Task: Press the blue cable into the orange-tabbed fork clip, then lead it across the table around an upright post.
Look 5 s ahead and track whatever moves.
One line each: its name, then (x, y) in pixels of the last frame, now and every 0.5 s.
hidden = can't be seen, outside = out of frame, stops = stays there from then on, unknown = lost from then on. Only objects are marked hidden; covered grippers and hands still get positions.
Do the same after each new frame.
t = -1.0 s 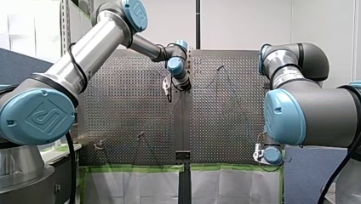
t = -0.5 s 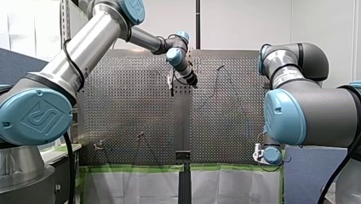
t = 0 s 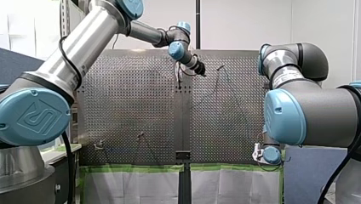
robot's left gripper: (204, 71) (209, 62) (207, 64) (205, 64) (197, 52) (192, 41) (185, 29) (182, 39) (180, 49) (175, 59) (172, 73)

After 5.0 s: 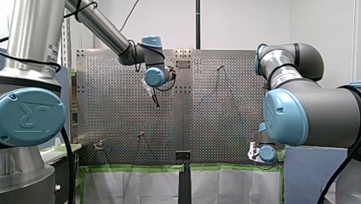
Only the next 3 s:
robot's left gripper: (172, 73) (166, 87) (160, 98) stops

